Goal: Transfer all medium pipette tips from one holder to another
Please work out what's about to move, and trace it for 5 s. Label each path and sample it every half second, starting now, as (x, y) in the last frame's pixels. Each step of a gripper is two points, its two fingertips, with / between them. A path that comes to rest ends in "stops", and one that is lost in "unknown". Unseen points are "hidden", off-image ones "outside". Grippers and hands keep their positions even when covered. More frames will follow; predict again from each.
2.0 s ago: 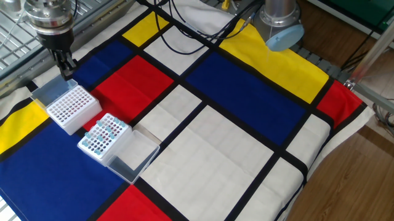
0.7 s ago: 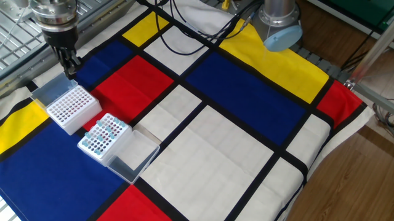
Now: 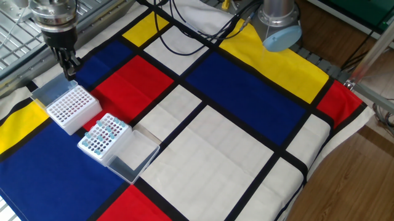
black robot gripper: (70, 80)/(73, 78) (71, 80)/(74, 78) (72, 79)/(76, 77) (72, 78)/(76, 76) (71, 78)/(77, 75) (70, 81)/(76, 78) (70, 83)/(75, 81) (70, 86)/(75, 84) (75, 91)/(80, 90) (85, 98)/(90, 96) (95, 101)/(100, 99)

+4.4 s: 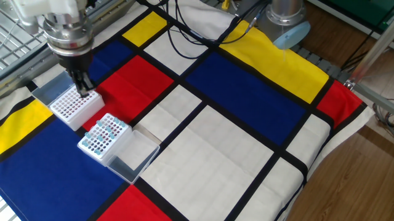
black robot gripper: (83, 97)/(88, 95) (93, 100)/(98, 98) (103, 104)/(109, 101) (110, 106)/(115, 104) (113, 111)/(119, 109) (114, 119)/(120, 117) (115, 126)/(121, 123) (118, 128)/(123, 125) (119, 128)/(125, 125) (120, 126)/(125, 123) (120, 125)/(126, 122)

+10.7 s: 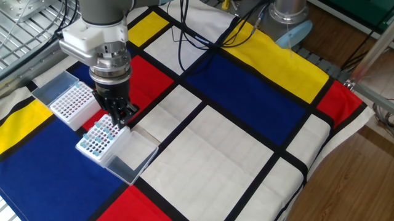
light blue pipette tip: (120, 126) (120, 126) (120, 126) (120, 126) (121, 125) (119, 122) (116, 115) (110, 108) (96, 95) (89, 90) (89, 90)
black robot gripper: (118, 128)/(124, 126) (118, 130)/(124, 127) (118, 130)/(123, 128) (119, 129)/(122, 127) (119, 125)/(122, 123) (116, 121)/(120, 119) (111, 112)/(115, 110) (104, 105)/(108, 103) (91, 92)/(95, 90) (85, 87)/(88, 85) (85, 87)/(88, 85)

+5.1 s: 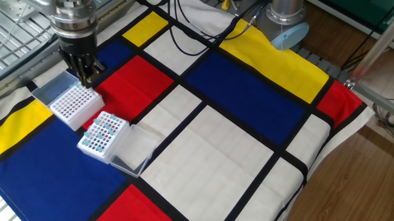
light blue pipette tip: (89, 90) (87, 88) (86, 87) stops
black robot gripper: (85, 87)/(89, 85) (83, 85)/(87, 83) (81, 83)/(85, 82) (79, 79)/(82, 77) (78, 79)/(82, 78) stops

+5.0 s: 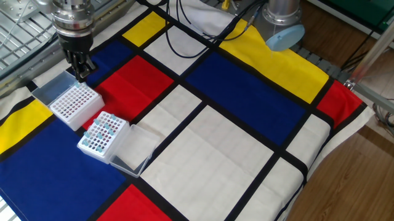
light blue pipette tip: (84, 85) (86, 85) (90, 84) (92, 85) (92, 85) (92, 85) hidden hidden (92, 85) stops
black robot gripper: (79, 82)/(83, 80) (81, 82)/(85, 80) (84, 81)/(89, 78) (84, 80)/(90, 77) (83, 82)/(88, 78) (84, 89)/(90, 86) (88, 95)/(94, 92) (98, 101)/(103, 98) (108, 107)/(113, 105) (112, 111)/(118, 108) (116, 114)/(122, 110)

